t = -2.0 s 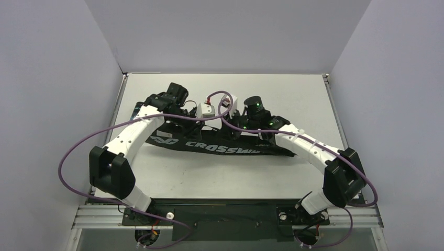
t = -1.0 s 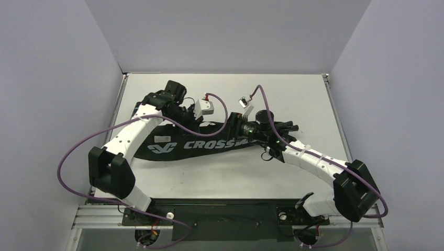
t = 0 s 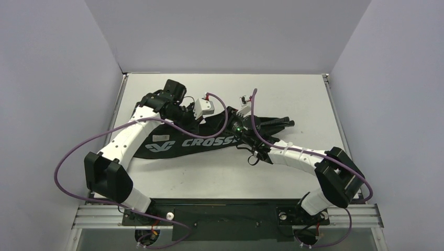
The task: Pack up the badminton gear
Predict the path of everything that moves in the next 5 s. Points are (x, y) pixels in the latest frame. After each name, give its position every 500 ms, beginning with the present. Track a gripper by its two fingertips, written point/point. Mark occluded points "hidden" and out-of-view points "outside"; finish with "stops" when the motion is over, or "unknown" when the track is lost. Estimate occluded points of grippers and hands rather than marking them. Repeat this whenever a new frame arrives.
black Crossway racket bag: (196, 138) (196, 140) (197, 141) (197, 142) (198, 143) (198, 144) (198, 144) (199, 145) stops
robot's left gripper: (198, 130)/(199, 133) (200, 133)/(200, 135) (200, 135)/(200, 137) (200, 136)/(200, 138) (200, 138)/(200, 141) (200, 140)/(201, 143) (200, 140)/(200, 142) (200, 141)/(200, 143) (200, 142)/(200, 144) (200, 141)/(200, 143) (203, 143)/(203, 145)
robot's right gripper: (209, 119)/(214, 120) (211, 114)/(218, 114) (211, 117)/(216, 117) (207, 123)/(209, 124) (211, 131)/(215, 131) (207, 132)/(209, 132) (209, 130)/(209, 130) (213, 137)/(216, 137) (209, 137)/(212, 137) (213, 134)/(217, 134) (221, 145)/(225, 140)

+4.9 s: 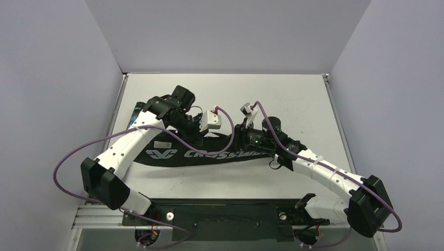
robot's right gripper: (221, 143)/(225, 138) (220, 143)/(224, 137) (215, 144)/(218, 139) (212, 142)/(215, 136) (211, 144)/(216, 138) (211, 140)/(212, 138) (213, 139)/(214, 138) (214, 137)/(215, 135) (214, 135)/(216, 133) (217, 137)/(217, 137) (222, 138)/(222, 138)

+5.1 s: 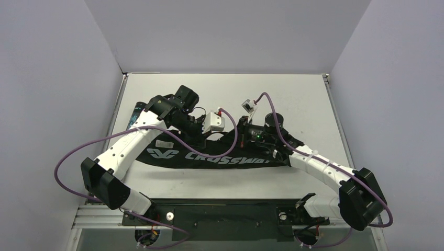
black Crossway racket bag: (203, 149) (203, 149) (203, 149) (207, 150) (207, 145) (208, 150) (209, 154) stops
robot's left gripper: (205, 145)/(205, 147) (205, 145)/(205, 147) (205, 145)/(205, 147) (199, 145)/(199, 148) (197, 141)/(197, 143) (199, 147)/(199, 150) (200, 151)/(199, 154) (201, 152)/(200, 155) stops
robot's right gripper: (221, 139)/(222, 139) (219, 141)/(222, 138) (217, 136)/(217, 136) (222, 141)/(224, 138) (221, 153)/(224, 148) (219, 155)/(222, 149) (214, 160)/(217, 154) (213, 159)/(215, 152) (213, 156)/(216, 150) (212, 156)/(213, 154) (213, 157)/(213, 157)

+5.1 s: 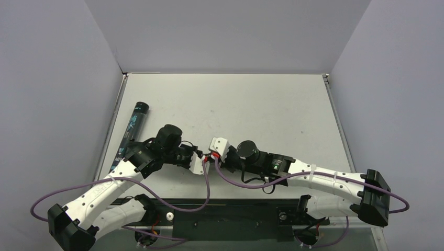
black Crossway racket bag: (210, 157) (210, 157) (210, 156) (210, 156) (210, 156) (209, 157) (207, 156) (205, 154) (202, 151) (197, 147) (193, 143)
robot's left gripper: (202, 154)/(202, 157) (204, 153)/(203, 156) (202, 153)/(202, 156) (201, 152)/(200, 155) (201, 152)/(200, 155) (200, 153)/(200, 156) (210, 151)/(209, 160) (214, 158)/(214, 159) (210, 149)/(210, 149) (201, 134)/(201, 134) (200, 133)/(200, 133)
robot's right gripper: (214, 157)/(214, 157) (222, 158)/(222, 158) (232, 159)/(232, 159) (244, 160)/(245, 160) (226, 162)/(238, 145) (226, 160)/(227, 159) (225, 162)/(225, 162) (225, 164)/(226, 163) (237, 147)/(254, 134) (226, 134)/(236, 134) (210, 126)/(212, 128)

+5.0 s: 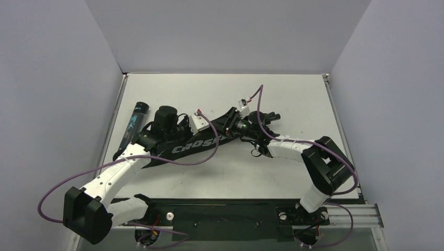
robot's left gripper: (200, 133)/(200, 133) (199, 132)/(199, 132) (200, 132)/(200, 132) (200, 132)/(200, 132) (200, 132)/(200, 132) (200, 132)/(200, 132) (201, 133)/(201, 134) (201, 134)/(201, 134) (202, 134)/(202, 134) (203, 134)/(204, 137) (227, 124)/(231, 142)
robot's right gripper: (210, 125)/(211, 128) (217, 129)/(219, 131) (213, 137)/(215, 139) (209, 131)/(210, 133) (208, 132)/(208, 132) (208, 132)/(208, 132) (217, 133)/(217, 133) (234, 130)/(234, 130) (250, 132)/(250, 132) (255, 135)/(255, 135) (252, 137)/(252, 137)

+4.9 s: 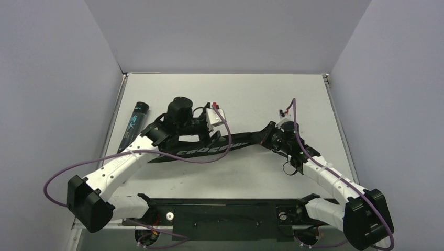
black Crossway racket bag: (195, 147) (189, 157) (189, 159) (189, 159) (193, 151) (209, 125) (215, 120) (216, 124) stops
robot's left gripper: (221, 121)/(226, 139) (236, 131)/(240, 149) (240, 141)/(241, 145) (239, 140)/(241, 156) (235, 144)/(235, 144) (234, 111)/(234, 112) (230, 118)/(230, 118) (226, 116)/(226, 117) stops
robot's right gripper: (252, 137)/(252, 137) (251, 139)/(251, 139) (248, 141)/(248, 141) (249, 137)/(249, 137) (250, 138)/(250, 138) (260, 107)/(267, 108) (312, 91)/(312, 91) (315, 94)/(315, 94) (313, 90)/(313, 90) (291, 91)/(291, 91) (278, 96)/(278, 96)

